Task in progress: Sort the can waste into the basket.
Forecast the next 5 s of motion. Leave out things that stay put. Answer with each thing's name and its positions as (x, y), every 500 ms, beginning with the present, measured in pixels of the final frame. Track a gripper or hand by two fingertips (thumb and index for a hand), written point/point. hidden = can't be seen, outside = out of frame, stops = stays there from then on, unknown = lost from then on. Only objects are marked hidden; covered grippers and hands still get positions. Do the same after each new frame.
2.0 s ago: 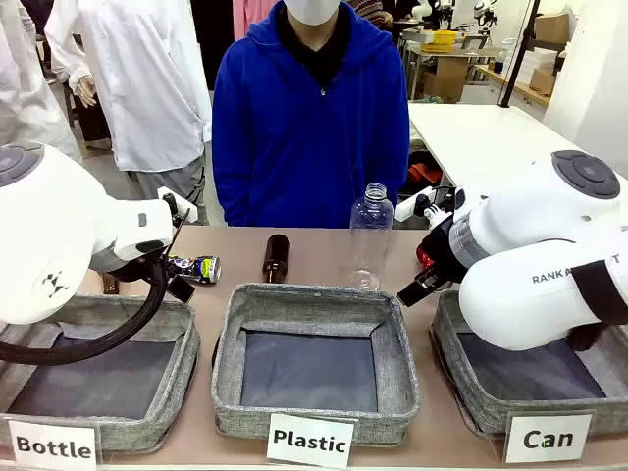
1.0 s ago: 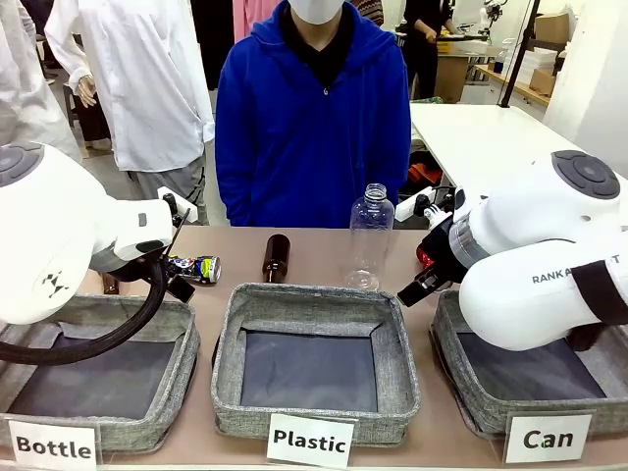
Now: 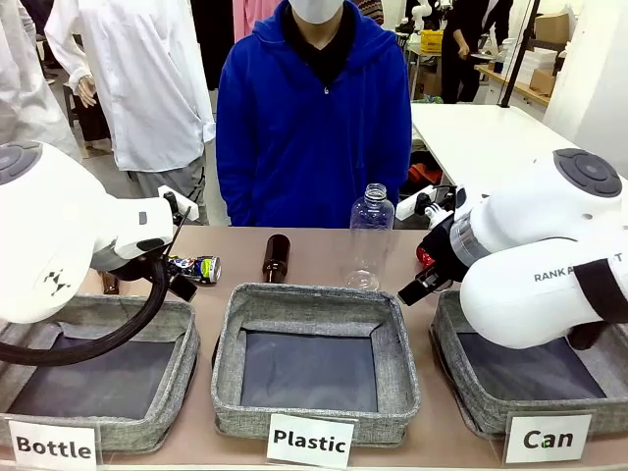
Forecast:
brown glass bottle: (276, 260) (276, 260) (276, 260) (276, 260) (276, 260) (276, 260) (221, 267) (153, 275) (125, 360) (107, 374) (84, 376)
hand on the left: outside outside (272, 226)/(261, 234) (287, 191)/(286, 208) (292, 254)/(277, 267) (292, 263)/(280, 276) (241, 263)/(220, 277) (177, 260)/(143, 276) (141, 334)/(115, 366) (182, 273)/(167, 297) (241, 175)/(238, 183)
robot's left gripper: (192, 298)/(157, 275) (193, 260)/(153, 255) (41, 189)/(27, 227) outside outside outside outside outside outside outside outside
robot's right gripper: (433, 274)/(400, 297) (465, 271)/(427, 280) (573, 249)/(552, 230) outside outside outside outside/(611, 200) (552, 217)/(502, 210) (504, 225)/(459, 227) (474, 235)/(434, 243) (457, 249)/(419, 257)

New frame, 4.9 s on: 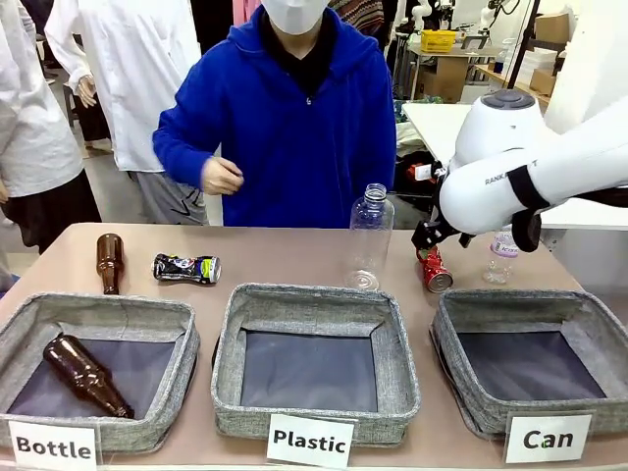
brown glass bottle: (86, 375) (75, 381) (84, 376) (98, 369) (107, 365) (101, 368) (93, 373) stops
crushed red can: (434, 267) (434, 268) (434, 268) (435, 269) (437, 271) (454, 247) (474, 217) (561, 257) (592, 267) (547, 301) (506, 342)
large clear plastic bottle: (369, 238) (369, 238) (369, 238) (369, 238) (369, 238) (369, 238) (369, 238) (369, 238) (362, 221) (340, 261) (315, 351)
hand on the left: (241, 175)/(238, 183) outside outside outside outside outside (296, 207)/(296, 221) (342, 232)/(341, 252) (358, 232)/(350, 248) (329, 268)/(320, 283) (297, 345)/(292, 367)
robot's left gripper: outside (66, 170)/(69, 235) stops
robot's right gripper: (460, 247)/(422, 256) (450, 254)/(413, 261) (452, 264)/(415, 270) (434, 269)/(425, 271) (437, 268)/(420, 271) (441, 238)/(423, 239) (473, 215)/(455, 219) (577, 271)/(583, 288) (587, 267)/(601, 291) (586, 260)/(607, 296) (583, 258)/(604, 296)

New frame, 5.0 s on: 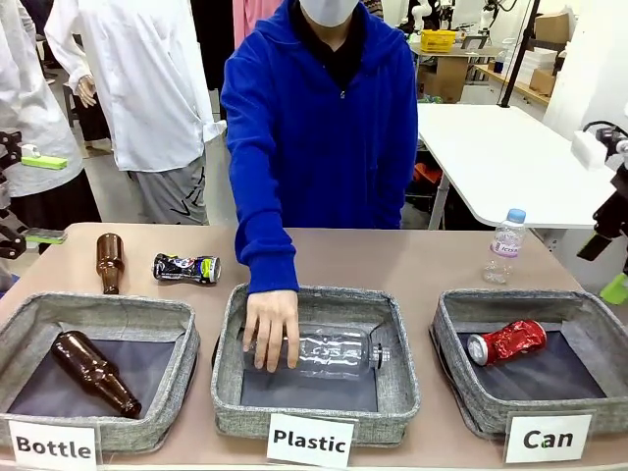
large clear plastic bottle: (315, 351) (318, 355) (317, 361) (316, 382) stops
small water bottle with blue cap: (504, 247) (504, 247) (504, 247) (504, 247) (504, 247) (504, 247) (504, 247) (496, 243) (429, 226) (350, 279) (324, 330)
hand on the left: (297, 345)/(292, 367) (304, 250)/(294, 272) (289, 185)/(282, 189) (275, 182)/(268, 184) (278, 180)/(272, 183) (290, 178)/(284, 181) (303, 176)/(296, 179) (308, 177)/(301, 180) (305, 177)/(298, 179) (293, 175)/(285, 177) (286, 176)/(279, 178)
hand on the right: outside outside outside outside outside outside (472, 252)/(519, 245) (474, 256)/(511, 251) (418, 250)/(442, 246) (358, 292)/(364, 304) (350, 295)/(350, 312)
robot's left gripper: (65, 170)/(67, 236) (65, 170)/(67, 236) (65, 171)/(67, 236) (65, 171)/(67, 236) (65, 171)/(67, 236) (91, 174)/(75, 225) (148, 206)/(106, 214) (153, 215)/(110, 217) (167, 214)/(130, 206) (169, 236)/(161, 208) (177, 244)/(176, 215)
robot's right gripper: (583, 258)/(604, 296) (580, 234)/(577, 219) (571, 201)/(560, 146) (568, 212)/(556, 161) stops

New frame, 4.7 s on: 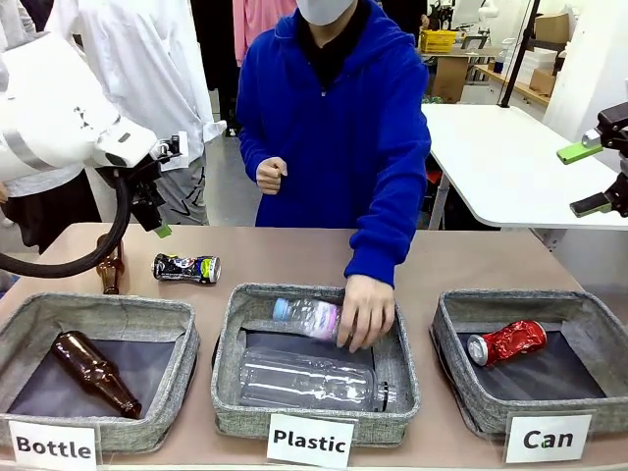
brown glass bottle: (110, 263) (110, 263) (110, 263) (110, 263) (110, 263) (110, 263) (110, 263) (112, 256) (123, 255) (136, 302) (138, 354)
crushed black and green can: (186, 269) (186, 269) (186, 269) (185, 267) (183, 264) (157, 242) (91, 240) (49, 282) (56, 273) (67, 255) hidden
small water bottle with blue cap: (324, 321) (324, 336) (324, 351) stops
hand on the left: (286, 174)/(279, 176) (286, 177)/(279, 180) (286, 181)/(280, 184) (279, 182)/(272, 185) (277, 182)/(270, 185) (281, 183)/(273, 186) (223, 211)/(207, 213) (132, 248)/(103, 249) (138, 253)/(104, 256) (149, 293)/(110, 302) (151, 335)/(111, 352)
hand on the right: (343, 324)/(339, 345) (354, 276)/(356, 290) (364, 228)/(373, 235) outside outside outside outside outside outside outside outside
robot's left gripper: (167, 235)/(164, 206) (185, 255)/(186, 227) (192, 280)/(197, 254) (192, 277)/(195, 262) (191, 277)/(194, 266) (181, 254)/(182, 243) (90, 250)/(96, 237) (40, 308)/(53, 289) (65, 314)/(80, 295) outside outside

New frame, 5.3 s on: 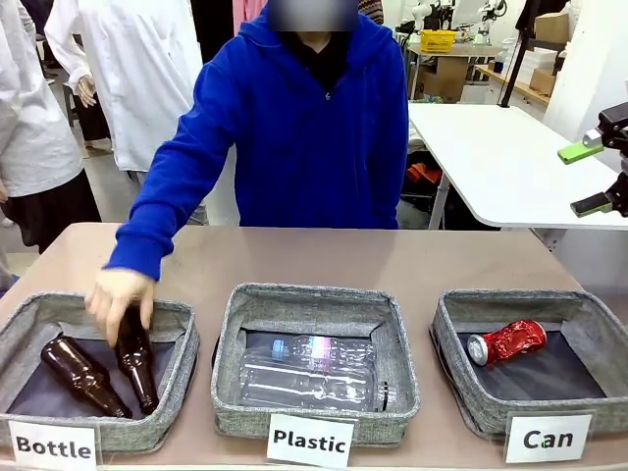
brown glass bottle: (84, 376) (89, 375) (93, 373) stops
crushed black and green can: hidden hidden hidden (281, 226) (466, 225) (537, 252) (532, 298) (543, 336) (553, 374) stops
robot's left gripper: outside outside (73, 310)/(98, 287) (292, 249)/(297, 234) (509, 218)/(501, 207) (566, 293)/(558, 281) (547, 317)/(541, 304) (548, 315)/(538, 294) (540, 309)/(527, 283) (497, 227)/(471, 221) (342, 185)/(323, 196)
robot's right gripper: (571, 210)/(559, 160) (571, 210)/(559, 160) (571, 210)/(559, 160) outside outside outside outside outside outside outside outside/(624, 135)

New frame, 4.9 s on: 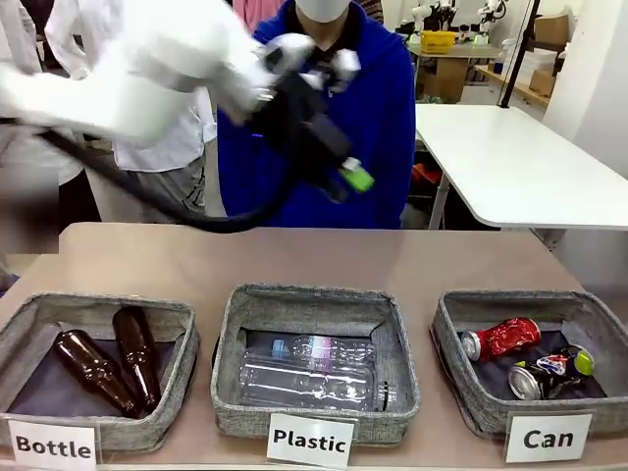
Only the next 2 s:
robot's left gripper: (377, 194)/(356, 202) (212, 159)/(207, 184) (75, 168)/(101, 200) (30, 212)/(58, 237) (33, 213)/(60, 237)
robot's right gripper: outside (515, 175)/(505, 119) (448, 181)/(452, 121) (528, 187)/(541, 131) (498, 185)/(509, 129)

